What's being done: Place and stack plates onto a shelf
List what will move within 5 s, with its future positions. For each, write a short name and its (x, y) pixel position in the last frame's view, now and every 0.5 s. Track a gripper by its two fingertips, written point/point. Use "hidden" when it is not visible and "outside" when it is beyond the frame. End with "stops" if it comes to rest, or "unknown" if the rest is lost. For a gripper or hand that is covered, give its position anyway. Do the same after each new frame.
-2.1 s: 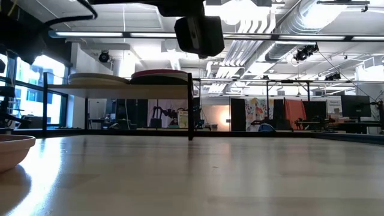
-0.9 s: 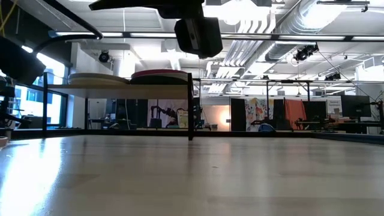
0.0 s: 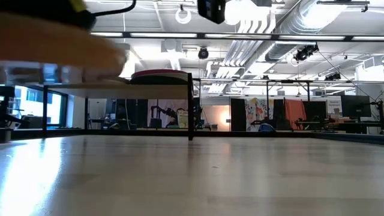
orange plate: (45, 48) (112, 43) (132, 36) (131, 36) (114, 47) (106, 53) (101, 67) (102, 71) (101, 73) (100, 75) (100, 76)
robot's left gripper: (11, 83)/(11, 83) (88, 60)/(88, 60) (104, 54)/(104, 54) (106, 41)/(106, 41) (87, 46)/(87, 46) (77, 50)/(77, 50) (72, 61)/(72, 61) (74, 66)/(76, 66) (71, 68)/(78, 67) (77, 67)/(84, 66) (75, 70)/(82, 70)
robot's right gripper: outside (202, 15)/(203, 28) (209, 34)/(209, 44) (180, 40)/(184, 47) (178, 44)/(183, 50) (182, 49)/(186, 54) (187, 55)/(190, 58) (194, 62)/(196, 64) stops

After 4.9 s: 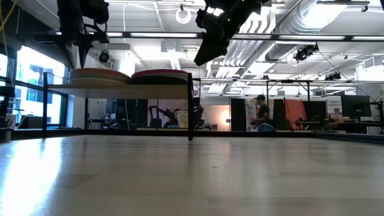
robot's left gripper: (74, 69)/(81, 68) (79, 68)/(85, 67) (73, 49)/(78, 46) (64, 18)/(68, 15) (64, 12)/(65, 7) (85, 26)/(85, 21) (97, 45)/(96, 40) (103, 63)/(102, 59) (103, 64)/(102, 60) (103, 59)/(102, 54) (95, 45)/(90, 39)
robot's right gripper: (195, 63)/(197, 65) (195, 63)/(197, 65) (192, 47)/(194, 52) (206, 17)/(208, 24) (248, 10)/(247, 19) (282, 49)/(279, 57) (290, 68)/(287, 75) (288, 81)/(287, 86) (288, 82)/(287, 87) (288, 79)/(288, 85) (292, 58)/(291, 66)

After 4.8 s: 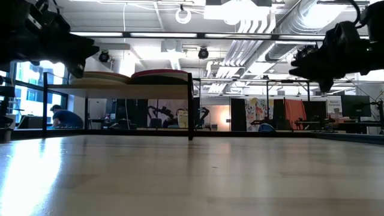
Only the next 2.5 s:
robot's left gripper: (99, 50)/(95, 44) (86, 37)/(78, 30) stops

